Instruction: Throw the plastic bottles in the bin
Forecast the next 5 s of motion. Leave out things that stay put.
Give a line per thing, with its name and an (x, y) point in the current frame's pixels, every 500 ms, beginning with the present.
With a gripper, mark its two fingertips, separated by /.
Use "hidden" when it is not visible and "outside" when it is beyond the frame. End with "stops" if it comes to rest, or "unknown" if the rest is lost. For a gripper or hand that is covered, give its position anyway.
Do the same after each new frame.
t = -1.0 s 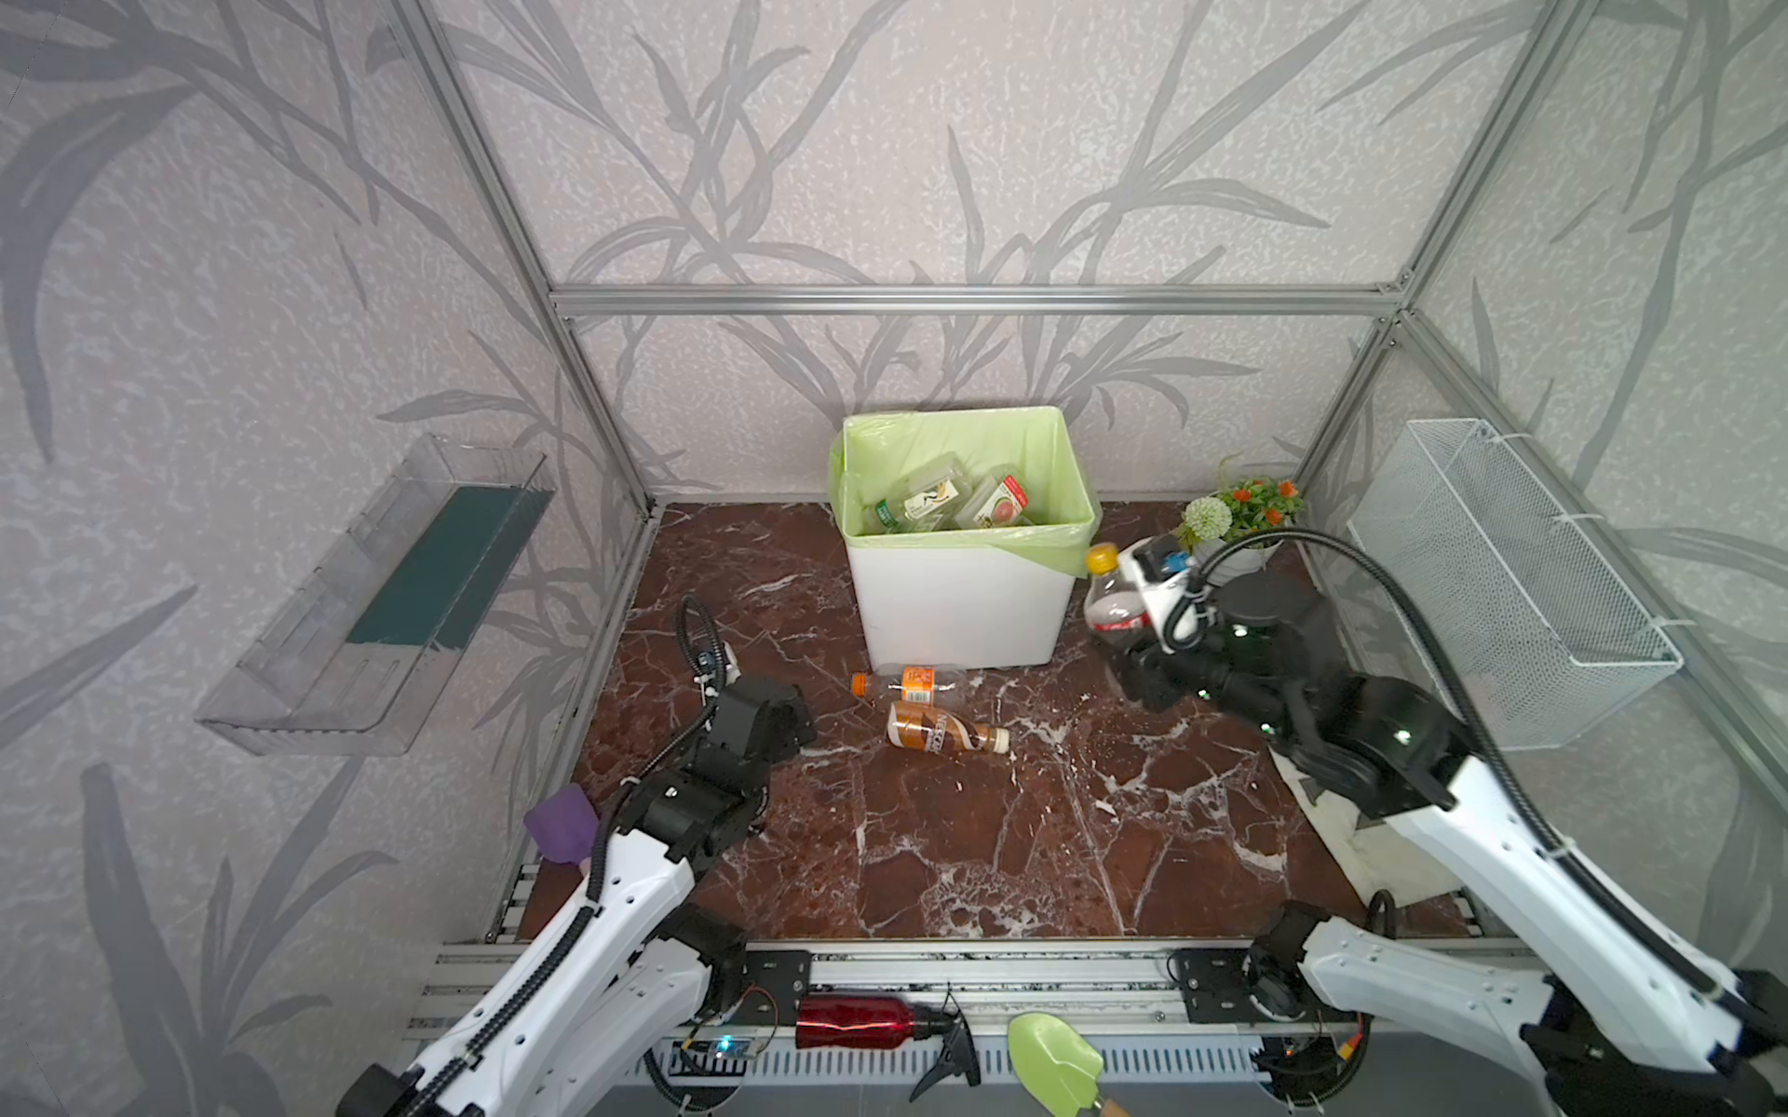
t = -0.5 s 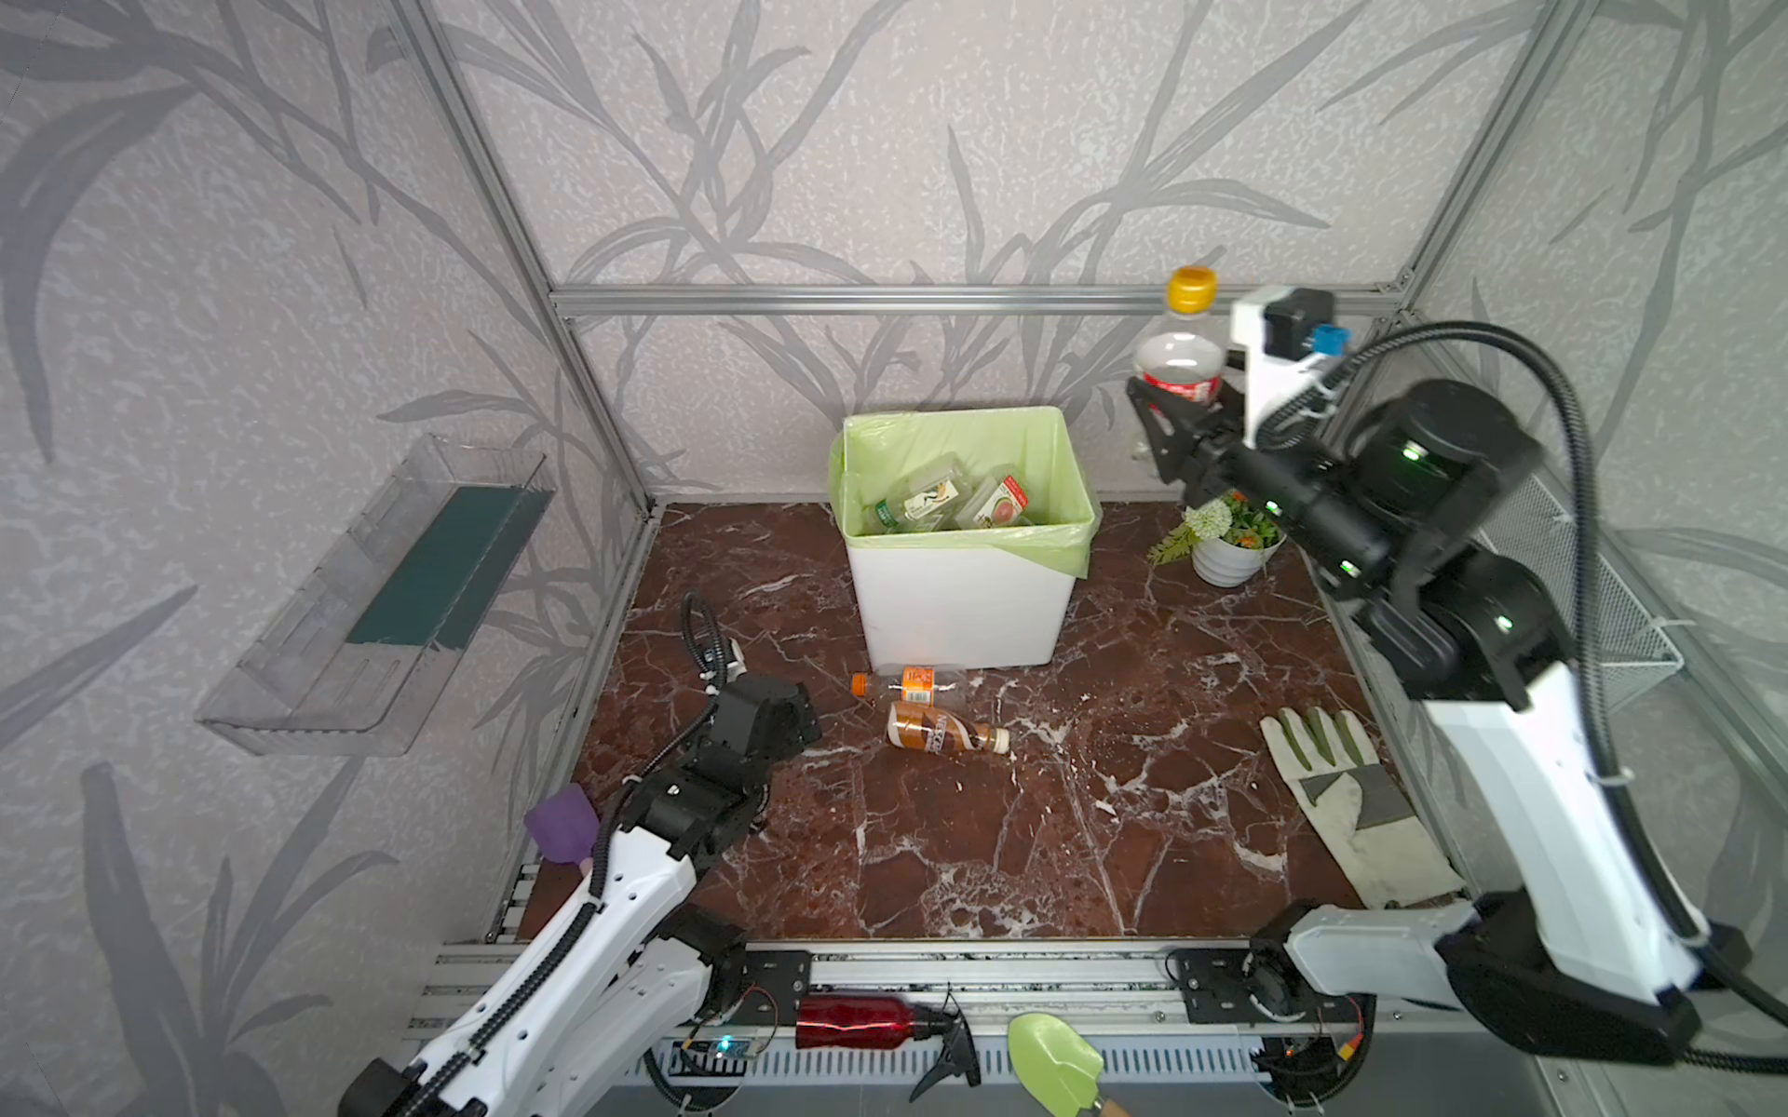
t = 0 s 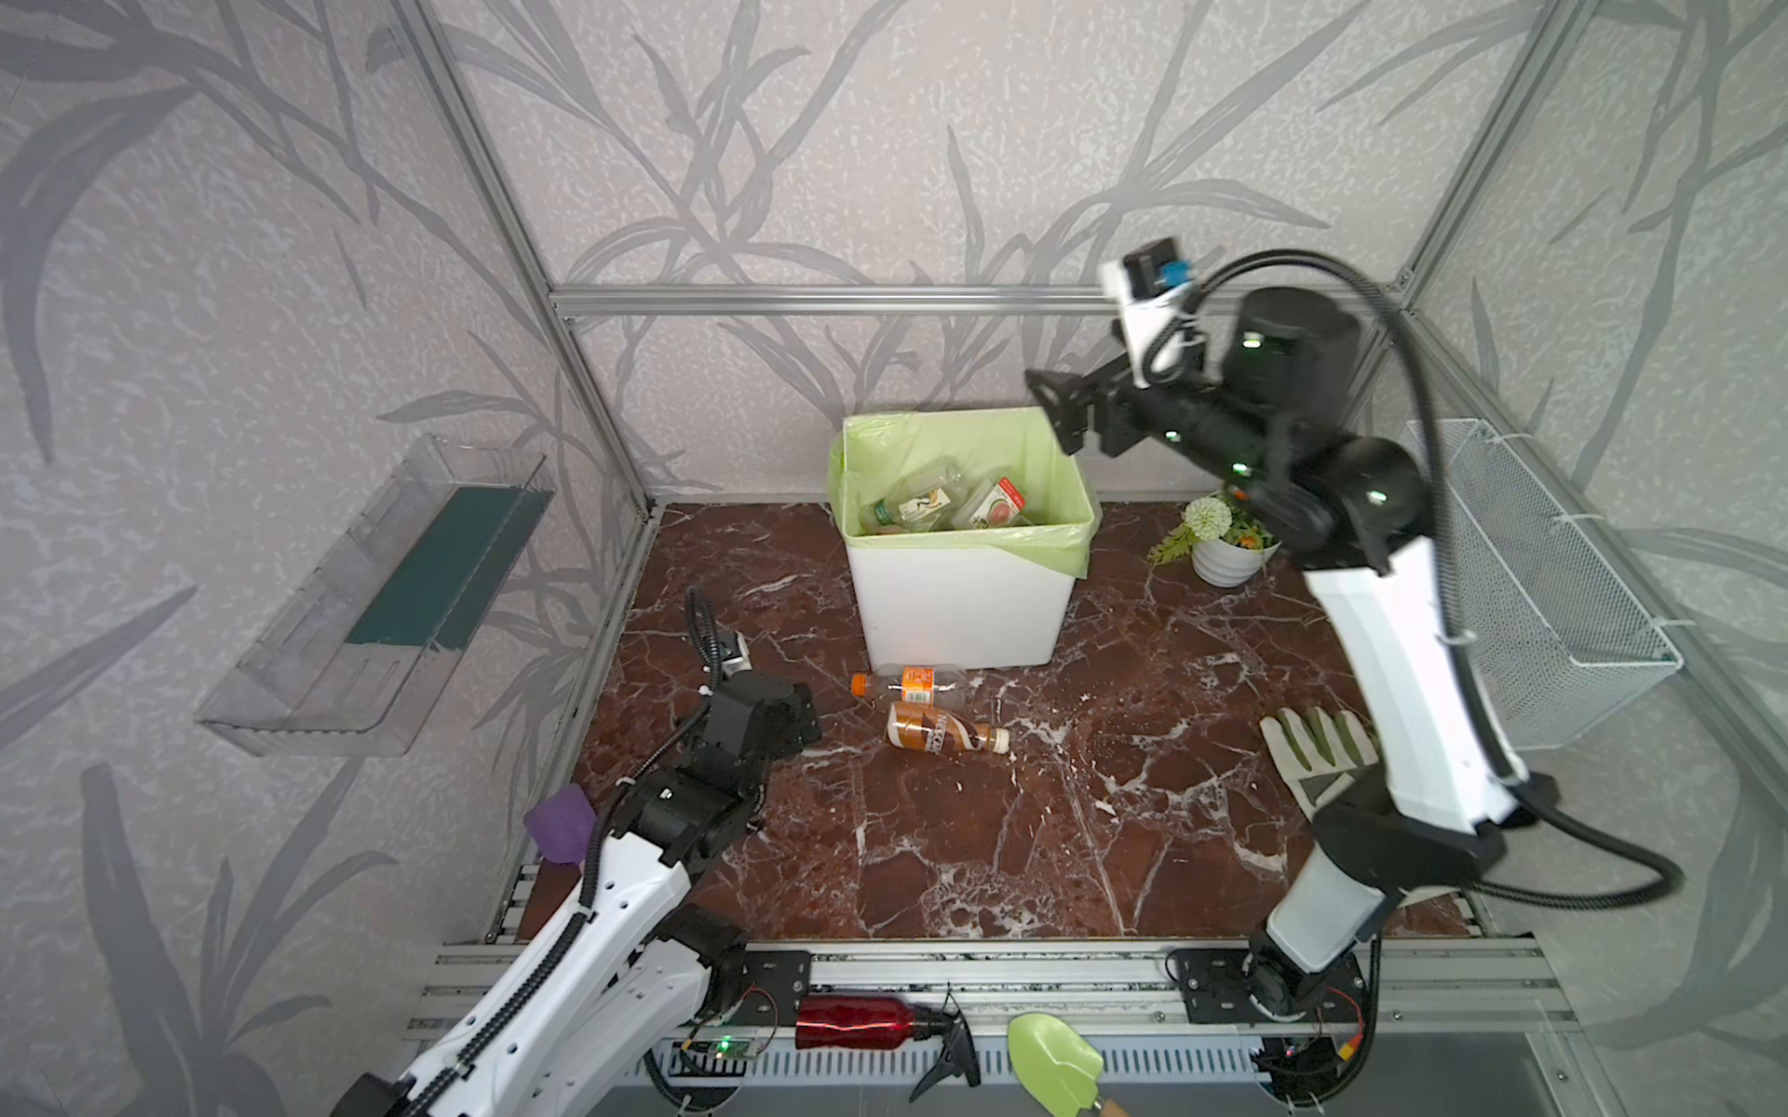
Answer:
brown coffee bottle: (942, 732) (942, 732) hidden hidden hidden (964, 634) (777, 450) (985, 477) (1042, 505) stops
left gripper: (791, 687)/(819, 732) (875, 707)/(898, 751) (936, 721)/(930, 775) (956, 718)/(944, 773) (958, 718)/(944, 769) (936, 655)/(961, 686) (739, 480)/(833, 482) (947, 487)/(982, 501) (817, 468)/(884, 449) (717, 612)/(784, 607) (699, 660)/(757, 657)
right gripper: (1025, 377)/(1076, 366) (1166, 530)/(1174, 492) (1210, 609)/(1222, 568) (1221, 624)/(1238, 582) (1223, 638)/(1238, 596) (1219, 642)/(1235, 602) (1223, 640)/(1240, 601) (1229, 640)/(1248, 598) (1213, 645)/(1230, 604) (1057, 685)/(1079, 660) (940, 714)/(950, 677)

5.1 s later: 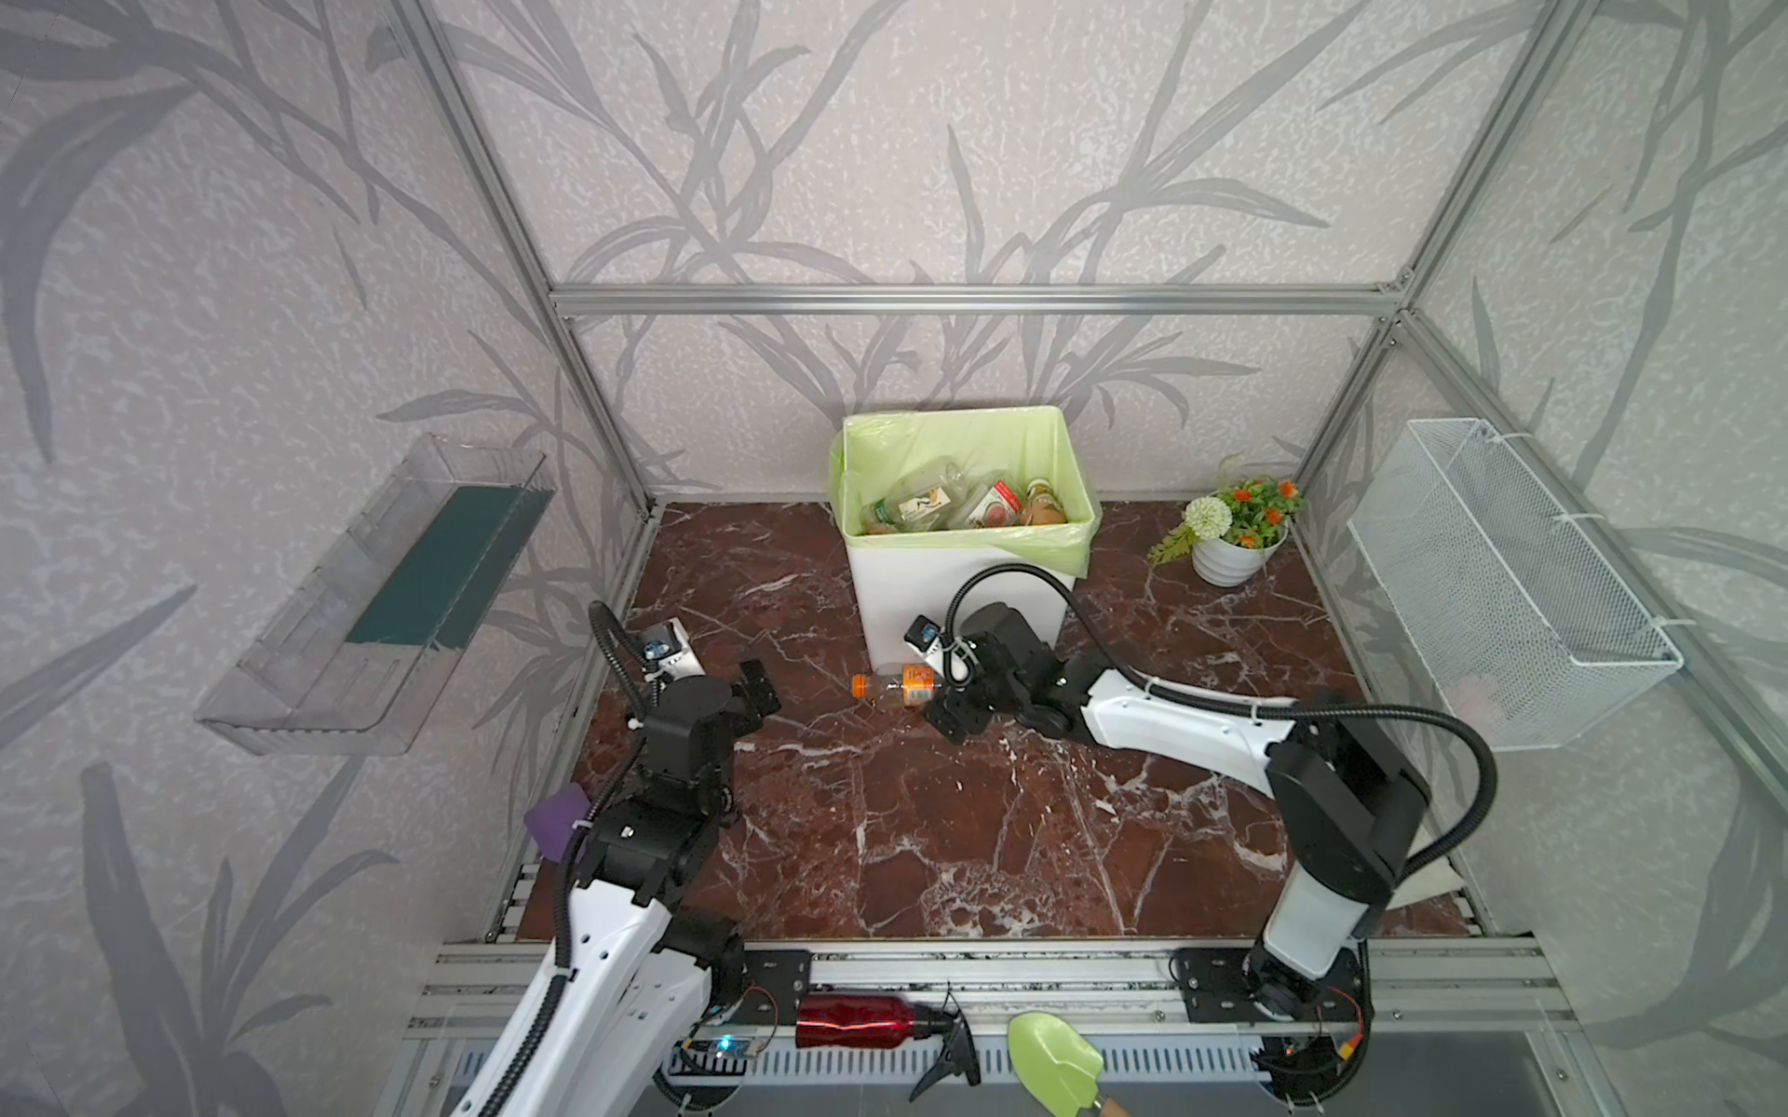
clear bottle with orange cap: (913, 687) (913, 687) hidden hidden hidden (1148, 383) (909, 485) (898, 497) stops
right gripper: (925, 718)/(933, 679) (895, 714)/(901, 673) (889, 714)/(900, 674) (931, 684)/(948, 645) (1061, 504)/(1123, 476) (1126, 374)/(1214, 356) (1013, 433)/(1063, 431) (1182, 503)/(1229, 521) (1154, 697)/(1155, 653) (1139, 707)/(1142, 665) (1137, 697)/(1140, 655)

